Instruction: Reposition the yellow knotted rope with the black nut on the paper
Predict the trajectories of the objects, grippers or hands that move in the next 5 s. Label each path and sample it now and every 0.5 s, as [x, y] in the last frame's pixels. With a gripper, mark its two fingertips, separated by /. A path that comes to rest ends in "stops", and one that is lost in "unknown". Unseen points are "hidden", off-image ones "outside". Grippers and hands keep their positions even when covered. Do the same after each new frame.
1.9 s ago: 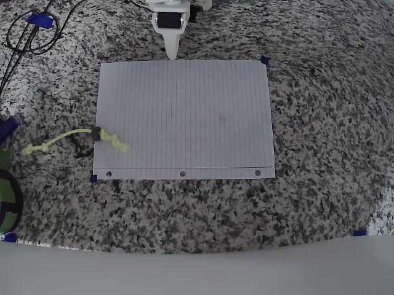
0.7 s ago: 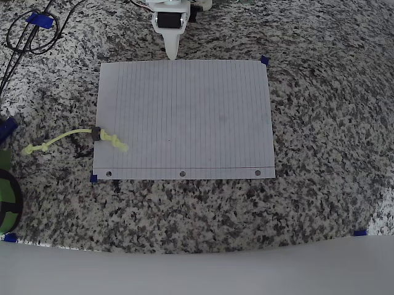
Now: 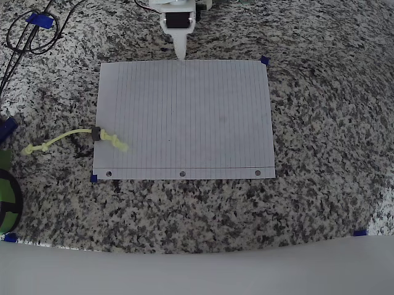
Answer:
yellow knotted rope with black nut: [78, 138] [78, 138] [78, 138] [78, 138] [78, 138] [78, 138] [78, 138] [78, 138] [78, 138] [78, 140] [68, 145]
white robot gripper: [181, 60]/[181, 58] [185, 60]/[185, 58] [177, 65]/[178, 64] [155, 84]/[156, 81] [124, 117]/[129, 116] [106, 140]/[119, 128] [103, 144]/[117, 129] [103, 146]/[116, 130] [108, 147]/[119, 131] [112, 140]/[117, 133] [95, 145]/[100, 140]

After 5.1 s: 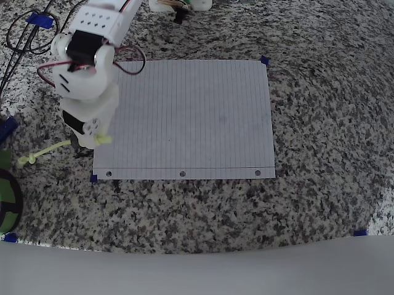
yellow knotted rope with black nut: [65, 146] [62, 110] [59, 74] [63, 55] [80, 59] [96, 63] [121, 73] [148, 80] [167, 88] [179, 97] [181, 98]
white robot gripper: [91, 147]/[96, 141] [76, 106]/[84, 102] [62, 65]/[71, 62] [61, 44]/[71, 42] [83, 53]/[90, 49] [104, 61]/[108, 57] [142, 74]/[144, 69] [181, 78]/[179, 74] [209, 75]/[202, 75] [228, 71]/[217, 75] [190, 87]/[185, 84]

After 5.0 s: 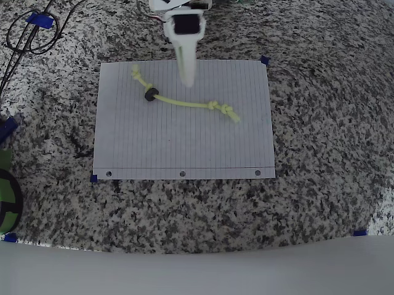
yellow knotted rope with black nut: [181, 98] [181, 98] [181, 98] [181, 98] [181, 97] [181, 97] [181, 97] [181, 96] [172, 95] [145, 86] [107, 72]
white robot gripper: [190, 87]/[185, 84] [137, 83]/[148, 73] [130, 76]/[147, 63] [123, 78]/[140, 65] [124, 83]/[140, 69] [127, 83]/[141, 70] [132, 81]/[142, 71] [134, 79]/[141, 72] [122, 81]/[128, 74] [101, 73]/[103, 68] [81, 60]/[74, 53]

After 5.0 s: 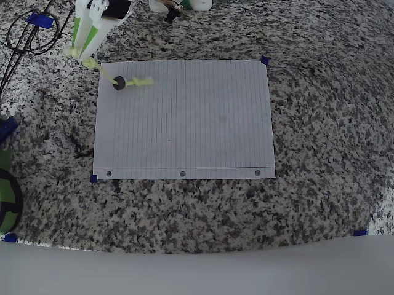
yellow knotted rope with black nut: [107, 72] [73, 68] [60, 72] [67, 78] [100, 92] [139, 93] [159, 89] [164, 88] [170, 88] [176, 95] [177, 96]
white robot gripper: [81, 60]/[74, 53] [58, 61]/[50, 53] [43, 59]/[35, 50] [61, 69]/[53, 65] [120, 82]/[112, 85] [179, 79]/[172, 83] [204, 73]/[198, 77] [214, 72]/[207, 75] [222, 72]/[213, 74] [230, 70]/[215, 74] [208, 71]/[197, 74]

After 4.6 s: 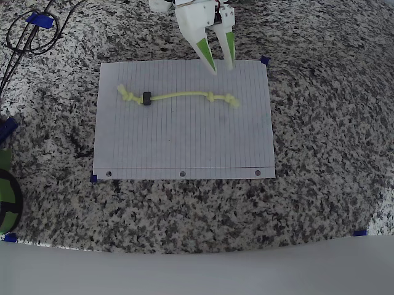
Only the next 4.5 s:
white robot gripper: [231, 69]/[215, 74] [202, 71]/[193, 73] [178, 72]/[174, 72] [176, 69]/[176, 68] [175, 66]/[177, 65] [175, 63]/[176, 62] stops

